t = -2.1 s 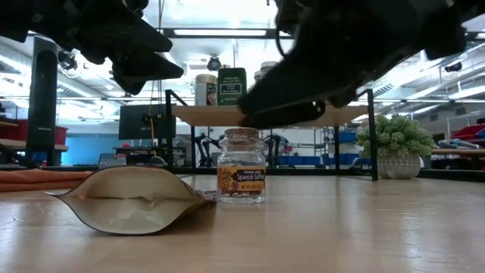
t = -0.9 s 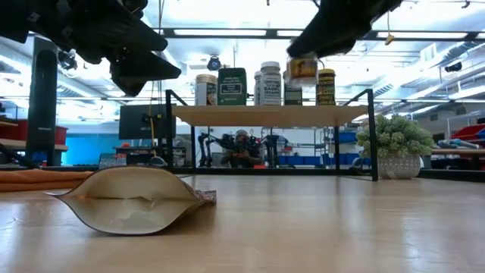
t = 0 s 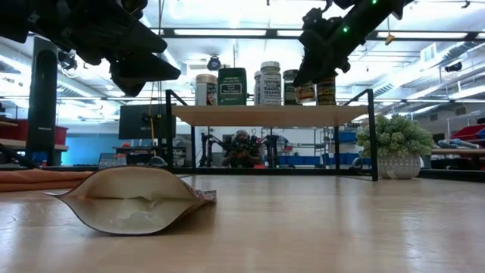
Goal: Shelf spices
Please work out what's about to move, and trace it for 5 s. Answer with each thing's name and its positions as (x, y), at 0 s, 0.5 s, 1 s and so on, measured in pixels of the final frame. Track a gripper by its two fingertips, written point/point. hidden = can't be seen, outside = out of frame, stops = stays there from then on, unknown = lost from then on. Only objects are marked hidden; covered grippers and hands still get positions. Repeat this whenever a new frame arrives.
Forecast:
orange taco seasoning pouch: (133, 199) (133, 199) (133, 199) (133, 199) (133, 199) (132, 199) (133, 200) (136, 204) (136, 207) (137, 208) (155, 181)
robot's left gripper: (177, 72)/(163, 46) (178, 72)/(163, 46) (178, 70)/(164, 43) (180, 67)/(170, 34) (150, 147)/(145, 130) (149, 195)/(135, 195) (148, 207)/(138, 209) (150, 200)/(149, 200) (153, 196)/(153, 196) (156, 192)/(156, 192) (180, 108)/(180, 108)
robot's right gripper: (294, 87)/(301, 89) (293, 88)/(304, 91) (298, 52)/(308, 59) (318, 38)/(321, 54) (313, 113)/(315, 121) (296, 128)/(299, 135) (296, 128)/(299, 135) (267, 93)/(273, 107) (227, 33)/(238, 57) stops

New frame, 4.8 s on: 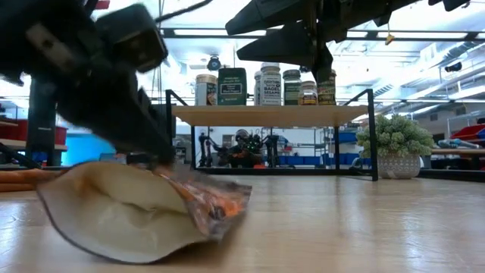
orange taco seasoning pouch: (141, 210) (176, 136) (192, 139) (192, 140) (192, 140) (191, 140) (191, 141) (190, 142) (190, 142) (190, 142) (187, 130)
robot's left gripper: (171, 155)/(171, 155) (186, 60)/(186, 60) (204, 37)/(204, 37) (200, 10)/(200, 9) (203, 27)/(203, 9) (198, 74)/(201, 55) (192, 100)/(197, 85) (191, 67)/(197, 57) (182, 102)/(182, 101) (180, 105)/(180, 105) (178, 107)/(178, 107)

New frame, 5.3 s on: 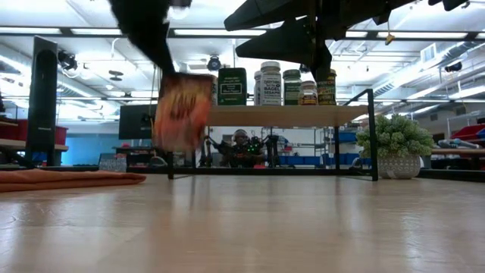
orange taco seasoning pouch: (183, 112) (190, 94) (198, 80) stops
robot's left gripper: (176, 78)/(176, 78) (188, 43)/(188, 43) (192, 57)/(192, 57) (191, 68)/(193, 68) (196, 52)/(200, 52) (191, 7)/(193, 2) (142, 30)/(134, 18) (123, 41)/(113, 32) (112, 48)/(100, 38) (118, 51)/(108, 43) (121, 58)/(113, 49)
robot's right gripper: (226, 29)/(236, 54) (226, 29)/(236, 54) (226, 29)/(236, 54) (226, 29)/(236, 54) (226, 30)/(236, 54) (226, 29)/(236, 54) (226, 30)/(236, 54) (226, 30)/(236, 54) (229, 39)/(239, 61) (231, 44)/(241, 66) (231, 48)/(240, 68)

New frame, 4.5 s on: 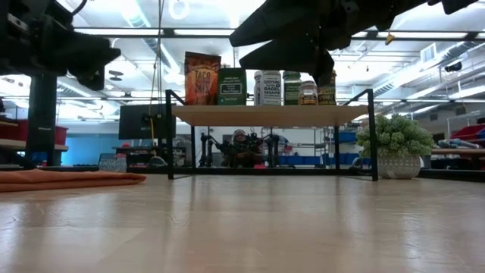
robot's right gripper: (231, 44)/(241, 66) (231, 48)/(240, 68) (230, 68)/(234, 84) (324, 60)/(320, 73) (365, 74)/(356, 90) (371, 92)/(366, 103) (386, 109)/(379, 117) (398, 160)/(388, 159) (393, 156)/(384, 156) stops

